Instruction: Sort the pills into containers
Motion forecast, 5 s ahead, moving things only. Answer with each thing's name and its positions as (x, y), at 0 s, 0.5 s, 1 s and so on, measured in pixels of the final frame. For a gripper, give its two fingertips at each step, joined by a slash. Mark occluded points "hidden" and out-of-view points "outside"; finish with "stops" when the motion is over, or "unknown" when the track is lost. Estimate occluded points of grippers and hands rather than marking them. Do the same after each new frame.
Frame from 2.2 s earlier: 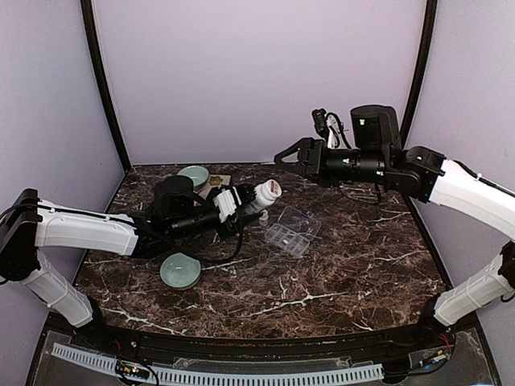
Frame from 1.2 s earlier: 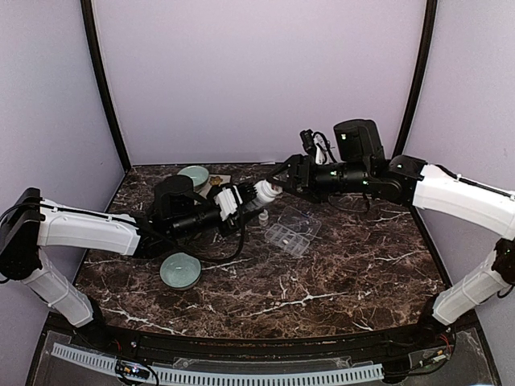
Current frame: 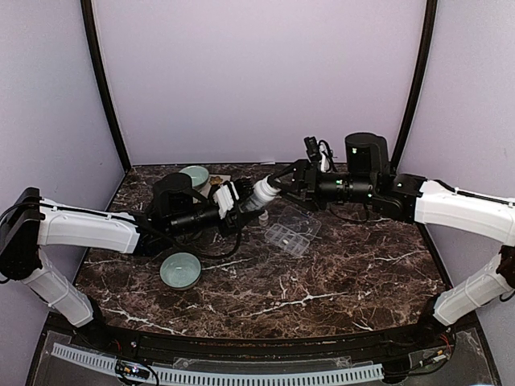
large white pill bottle with orange label: (260, 195) (260, 195) (260, 194) (259, 194) (258, 193) (260, 193) (262, 194) (262, 197) (262, 200) (262, 205) (267, 216)
robot's left gripper: (255, 192)/(263, 211) (255, 192)/(263, 211) (255, 191)/(263, 210) (254, 190)/(262, 209) (252, 189)/(261, 208) (252, 189)/(261, 208) (259, 189)/(266, 208) (258, 193)/(265, 213) (257, 196)/(264, 216) (258, 198)/(267, 222) (254, 202)/(264, 229)
robot's right gripper: (269, 180)/(281, 192) (269, 181)/(280, 193) (267, 182)/(277, 194) (267, 182)/(275, 193) (266, 182)/(272, 192) (263, 182)/(272, 192) (262, 188)/(277, 189) (264, 193)/(278, 191) (264, 196)/(277, 192) (266, 199)/(279, 195) (270, 207)/(282, 202)

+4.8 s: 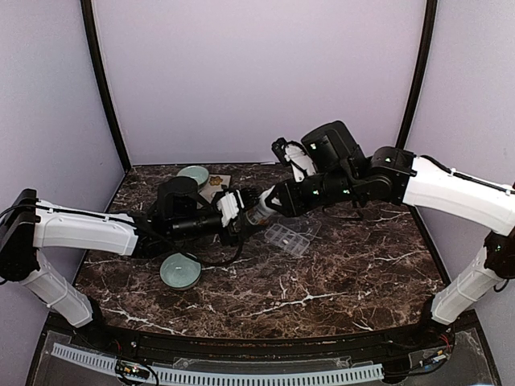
large white pill bottle with orange label: (263, 207) (271, 227) (273, 244) (273, 256) (260, 251) (255, 247) (254, 243) (253, 241) (254, 240) stops
robot's left gripper: (257, 201)/(267, 226) (246, 203)/(259, 229) (242, 229)/(254, 252) (247, 249)/(256, 274) (256, 243)/(262, 274) (258, 236)/(261, 267) (259, 244)/(257, 265) (260, 247)/(257, 264) (260, 244)/(258, 261) (258, 245)/(257, 261) (259, 241)/(259, 256)
robot's right gripper: (268, 201)/(281, 196) (273, 221)/(285, 214) (272, 248)/(284, 240) (272, 253)/(282, 244) (263, 245)/(272, 234) (255, 243)/(261, 231) (255, 246)/(262, 233) (256, 242)/(263, 230) (257, 241)/(264, 227) (256, 240)/(266, 219) (258, 240)/(269, 214)

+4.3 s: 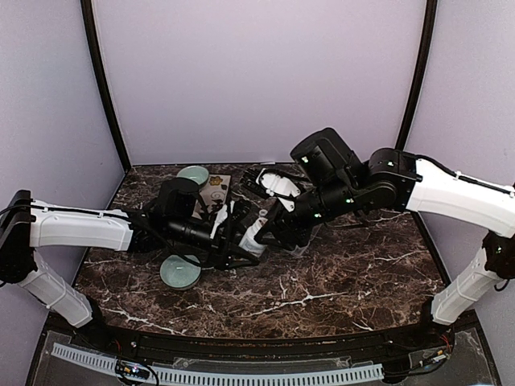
robot's right gripper: (256, 240)/(266, 221) (259, 236)/(270, 212) (258, 243)/(269, 215) (261, 235)/(272, 210) (256, 234)/(266, 210) (252, 233)/(259, 215) (255, 236)/(264, 216) (257, 234)/(265, 218) (257, 231)/(262, 221) (258, 230)/(261, 224) (254, 241)/(262, 226)

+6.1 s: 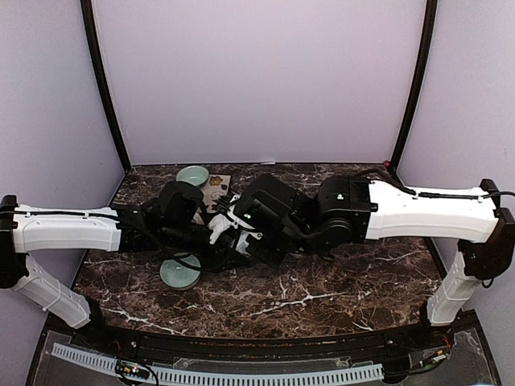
large white pill bottle with orange label: (248, 242) (241, 244) hidden hidden (246, 229) (249, 213) (254, 213) (261, 220) (264, 223) stops
robot's left gripper: (245, 246)/(250, 262) (243, 248)/(247, 264) (240, 252)/(245, 269) (242, 245)/(248, 262) (247, 235)/(252, 253) (254, 212)/(259, 233) (257, 215)/(261, 236) (266, 223)/(268, 244) (269, 226)/(269, 247) (271, 228)/(270, 249) (272, 229)/(272, 250)
robot's right gripper: (253, 240)/(258, 232) (251, 244)/(256, 237) (250, 250)/(254, 244) (252, 245)/(261, 235) (252, 241)/(269, 224) (265, 241)/(285, 223) (289, 214)/(316, 198) (270, 225)/(296, 201) (264, 229)/(288, 205) (260, 228)/(280, 206) (259, 227)/(272, 214)

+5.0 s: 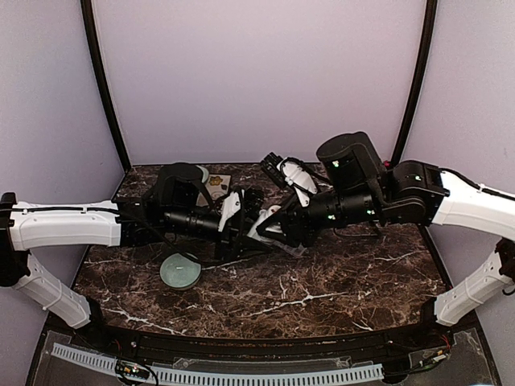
large white pill bottle with orange label: (265, 225) (267, 225) (299, 213) (335, 201) (345, 202) (346, 204) stops
robot's left gripper: (272, 229)/(272, 250) (268, 218)/(271, 249) (249, 209)/(264, 239) (239, 205)/(259, 231) (235, 207)/(256, 232) (236, 208)/(257, 232) (235, 208)/(256, 232) (234, 207)/(256, 231) (219, 206)/(244, 227) (218, 204)/(243, 223) (213, 206)/(238, 224)
robot's right gripper: (260, 227)/(272, 215) (262, 224)/(275, 212) (288, 200)/(304, 193) (328, 191)/(342, 187) (341, 191)/(355, 189) (341, 195)/(354, 195) (341, 196)/(356, 196) (344, 190)/(361, 191) (342, 176)/(361, 176) (284, 174)/(301, 170) (261, 204)/(275, 198)

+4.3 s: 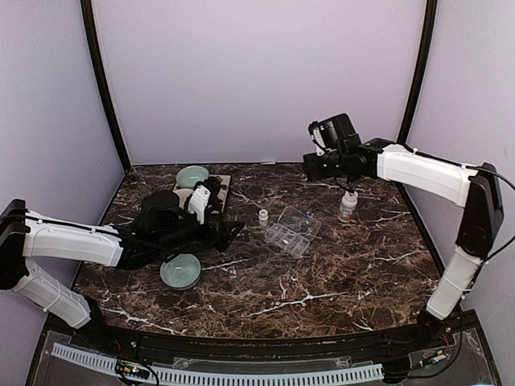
small white pill bottle: (263, 217) (263, 217) (263, 217) (263, 217) (263, 217) (264, 215) (267, 208) (268, 201) (267, 197) (265, 196) (261, 193)
robot's left gripper: (218, 204)/(243, 223) (214, 205)/(239, 223) (213, 205)/(238, 223) (213, 205)/(238, 223) (213, 205)/(238, 223) (212, 206)/(238, 223) (221, 209)/(243, 229) (245, 194)/(257, 219) (258, 199)/(260, 217) (259, 194)/(257, 207) (260, 194)/(257, 204)
robot's right gripper: (304, 168)/(322, 165) (263, 198)/(277, 192) (258, 211)/(272, 205) (257, 214)/(271, 208) (258, 217)/(269, 213) (260, 217)/(267, 214) (264, 197)/(271, 195) (273, 199)/(278, 198) (273, 194)/(277, 194) (271, 193)/(274, 193) (266, 191)/(269, 191)

